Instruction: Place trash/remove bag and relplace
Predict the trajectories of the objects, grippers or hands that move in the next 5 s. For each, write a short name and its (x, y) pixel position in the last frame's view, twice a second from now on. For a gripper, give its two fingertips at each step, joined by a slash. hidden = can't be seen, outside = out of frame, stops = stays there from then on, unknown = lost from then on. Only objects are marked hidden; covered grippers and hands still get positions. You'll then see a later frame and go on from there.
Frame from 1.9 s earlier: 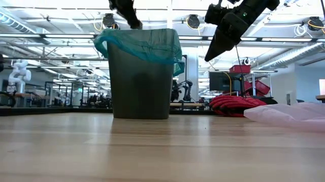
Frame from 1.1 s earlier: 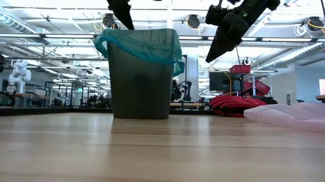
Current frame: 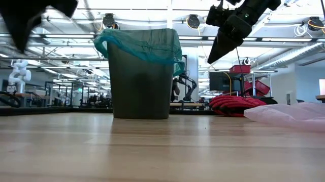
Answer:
brown cardboard piece: hidden hidden hidden hidden hidden (126, 1) (134, 13) hidden hidden hidden hidden
robot's left gripper: (18, 43)/(16, 41) outside outside outside outside outside outside (143, 32)/(143, 32) (148, 55)/(148, 55) (150, 44)/(151, 44) (136, 16)/(136, 16)
robot's right gripper: (209, 62)/(209, 62) (207, 61)/(207, 61) (207, 61)/(207, 61) (207, 61)/(207, 61) (207, 61)/(207, 61) (208, 62)/(208, 62) (208, 62)/(208, 62) (207, 61)/(207, 61) (209, 63)/(209, 63) (209, 63)/(209, 63) (201, 56)/(201, 56)

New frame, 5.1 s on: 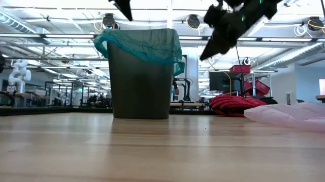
green trash bag: (141, 56) (141, 56) (141, 56) (141, 56) (141, 56) (141, 56) (141, 55) (141, 55) (141, 53) (141, 50) (141, 48)
robot's left gripper: (130, 14)/(130, 14) (116, 16)/(116, 16) (117, 30)/(117, 30) (116, 35)/(116, 35) (116, 35)/(116, 35) (116, 35)/(116, 35) (115, 35)/(115, 35) (115, 35)/(115, 35) (116, 35)/(116, 35) (118, 33)/(118, 33) (121, 24)/(121, 24)
robot's right gripper: (200, 60)/(200, 60) (203, 60)/(203, 60) (202, 50)/(202, 50) (203, 51)/(203, 51) (202, 52)/(201, 49) (184, 67)/(183, 61) (177, 64)/(177, 56) (177, 57)/(177, 56) (178, 48)/(178, 48) (176, 35)/(176, 35) (172, 26)/(172, 26)

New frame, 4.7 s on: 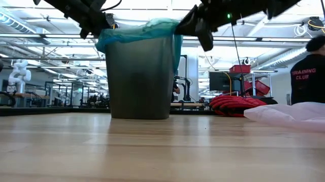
green trash bag: (141, 49) (141, 48) (142, 46) (142, 47) (142, 47) (142, 48) (142, 48) (142, 45) (141, 40) stops
robot's left gripper: (119, 31)/(119, 31) (123, 18)/(123, 18) (128, 13)/(128, 13) outside outside (121, 5)/(121, 7) (123, 16)/(124, 21) (121, 16)/(122, 18) outside outside outside
robot's right gripper: (175, 30)/(175, 30) (170, 20)/(170, 20) (169, 18)/(169, 18) (171, 24)/(171, 24) (172, 25)/(172, 25) (172, 25)/(172, 25) (172, 26)/(172, 26) (173, 27)/(173, 27) (176, 30)/(176, 30) (170, 16)/(170, 16) (170, 13)/(169, 15)

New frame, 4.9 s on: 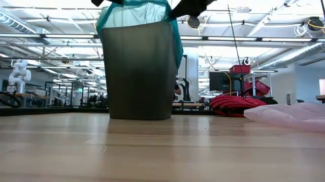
dark trash bin: (139, 70) (139, 70) (139, 70) (140, 70) (149, 66) (147, 61) (141, 57) (140, 56) (141, 58) stops
green trash bag: (140, 39) (141, 40) (141, 40) (142, 40) (151, 39) (149, 34) (143, 28) stops
robot's right gripper: (170, 14)/(170, 17) outside/(171, 3) (167, 10)/(163, 13) (163, 25)/(161, 27) (176, 31)/(172, 34) (178, 23)/(177, 24) outside/(188, 2) outside outside outside (166, 1)/(171, 2)

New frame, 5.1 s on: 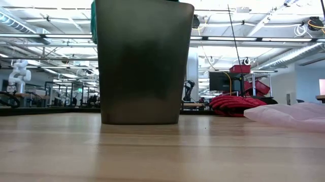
robot's right gripper: (166, 1)/(171, 2) (169, 4)/(174, 2) outside outside outside outside outside outside outside outside outside

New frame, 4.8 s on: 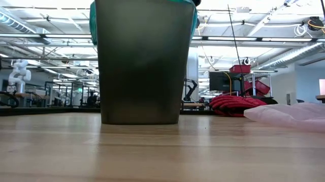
dark trash bin: (143, 60) (143, 60) (143, 60) (143, 60) (146, 60) (153, 60) (160, 60) stops
green trash bag: (143, 31) (142, 30) (141, 28) (141, 28) (143, 28) (149, 27) (154, 26) (156, 23) (158, 20) (160, 17) (160, 16)
robot's left gripper: outside outside outside (86, 5)/(86, 5) (83, 12)/(90, 7) (88, 27)/(98, 20) (109, 17)/(109, 17) outside outside outside outside
robot's right gripper: outside outside outside outside outside outside outside outside outside outside (145, 10)/(144, 21)

